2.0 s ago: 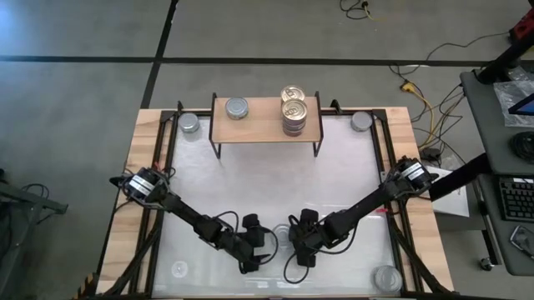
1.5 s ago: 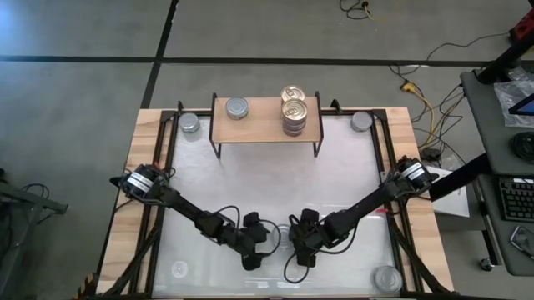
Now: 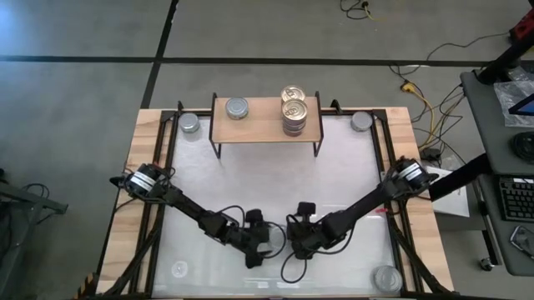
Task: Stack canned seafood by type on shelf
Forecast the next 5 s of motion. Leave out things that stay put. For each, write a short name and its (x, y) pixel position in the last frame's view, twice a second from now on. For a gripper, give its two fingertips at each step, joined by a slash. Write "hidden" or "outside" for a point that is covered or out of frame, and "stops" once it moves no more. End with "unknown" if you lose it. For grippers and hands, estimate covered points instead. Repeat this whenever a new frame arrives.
short silver can: (276, 238) (275, 237) (275, 236) (274, 235) (274, 235) (272, 232) (260, 210) (242, 161) (241, 142) (239, 128) (234, 122)
robot's left gripper: (271, 225)/(272, 248) (273, 222)/(274, 245) (273, 222)/(274, 245) (273, 222)/(274, 245) (274, 222)/(275, 245) (272, 221)/(273, 242) (259, 205)/(260, 226) (239, 145)/(244, 166) (235, 123)/(241, 141) (235, 119)/(240, 138) (228, 112)/(235, 132)
robot's right gripper: (292, 239)/(293, 217) (291, 238)/(292, 216) (290, 232)/(291, 210) (284, 231)/(286, 209) (283, 230)/(284, 209) (283, 230)/(284, 208) (286, 223)/(288, 201) (289, 226)/(292, 203) stops

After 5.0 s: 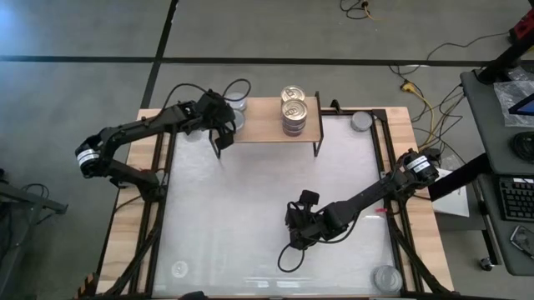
robot's right gripper: (288, 227)/(293, 205) (287, 227)/(292, 205) (286, 224)/(292, 203) (277, 215)/(283, 193) (253, 172)/(255, 151) (246, 135)/(247, 122) (242, 122)/(242, 121) (238, 129)/(238, 129) stops

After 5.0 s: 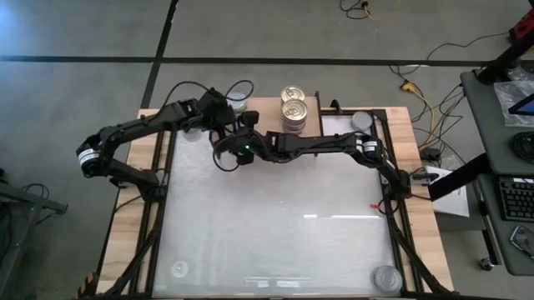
robot's left gripper: (231, 118)/(236, 138) (225, 116)/(230, 137) (214, 114)/(221, 135) (216, 101)/(226, 122) (223, 97)/(233, 114) (224, 85)/(236, 99) (232, 92)/(237, 96) (237, 94)/(237, 94) (242, 100)/(242, 100) (240, 98)/(240, 98) (243, 123)/(243, 123)
robot's right gripper: (236, 131)/(236, 131) (235, 132)/(235, 132) (233, 124)/(233, 124) (241, 129)/(241, 129) (238, 127)/(238, 127) (234, 132)/(234, 132) (252, 142)/(252, 142) (268, 144)/(268, 143) (269, 144)/(269, 144) (271, 145)/(271, 145) (274, 147)/(274, 147)

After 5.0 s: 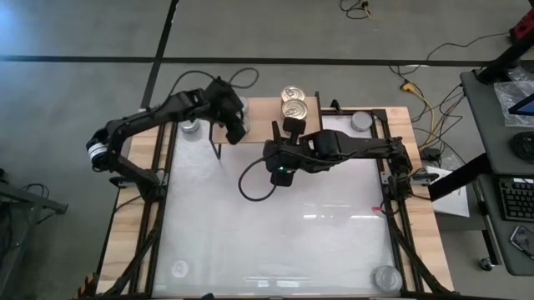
robot's left gripper: (243, 123)/(243, 123) (237, 128)/(237, 128) (239, 123)/(239, 123) (238, 127)/(238, 127) (237, 127)/(237, 127) (237, 123)/(239, 128) (213, 119)/(217, 126) (195, 138)/(200, 143) (186, 133)/(194, 135) (189, 132)/(190, 132) (197, 132)/(197, 132)
robot's right gripper: (274, 147)/(274, 147) (274, 150)/(274, 150) (274, 150)/(274, 150) (276, 150)/(276, 150) (276, 150)/(276, 150) (276, 153)/(277, 149) (277, 156)/(279, 147) (276, 158)/(279, 147) (280, 166)/(282, 156) (282, 177)/(284, 166) (284, 178)/(286, 168)

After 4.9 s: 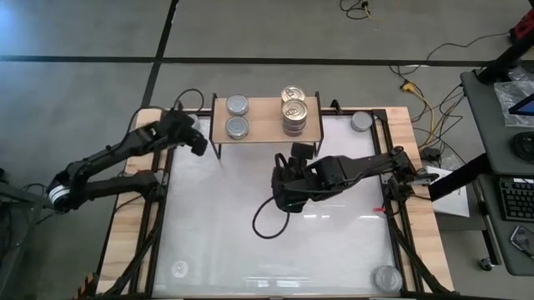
short silver can: (189, 123) (189, 123) (189, 123) (189, 123) (189, 123) (189, 123) (189, 127) (191, 142) (194, 158) (202, 166) (210, 175)
robot's left gripper: (196, 133)/(196, 133) (191, 132)/(191, 132) (185, 119)/(185, 119) (177, 112)/(177, 112) (190, 112)/(190, 112) (189, 120)/(189, 120) (189, 127)/(189, 127) (188, 148)/(188, 148) (191, 160)/(191, 160) (204, 174)/(204, 174) (229, 194)/(229, 194)
robot's right gripper: (283, 178)/(285, 168) (285, 178)/(287, 169) (282, 178)/(284, 169) (282, 178)/(284, 170) (283, 178)/(284, 172) (284, 178)/(285, 174) (285, 182)/(286, 177) (292, 203)/(292, 198) (303, 232)/(303, 228) (308, 240)/(307, 237) (314, 250)/(313, 247)

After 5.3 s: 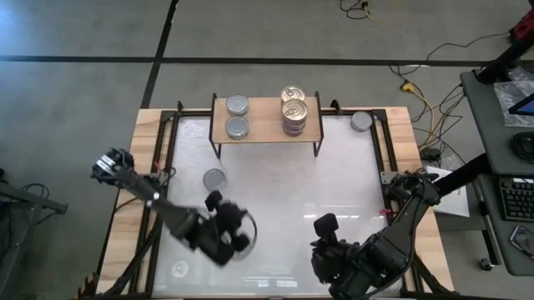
robot's left gripper: (247, 209)/(247, 210) (236, 218)/(236, 218) (194, 188)/(194, 188) (193, 182)/(193, 182) (195, 184)/(195, 184) (204, 186)/(204, 186) (227, 191)/(227, 191) (219, 181)/(219, 181) (241, 209)/(241, 209) (229, 197)/(229, 197) (256, 210)/(256, 210)
robot's right gripper: (313, 249)/(312, 245) (310, 244)/(309, 237) (312, 241)/(310, 237) (307, 241)/(306, 236) (307, 238)/(306, 233) (307, 237)/(306, 234) (308, 237)/(307, 232) (308, 236)/(307, 233) (308, 236)/(307, 232) (312, 236)/(311, 231) (313, 234)/(312, 231)

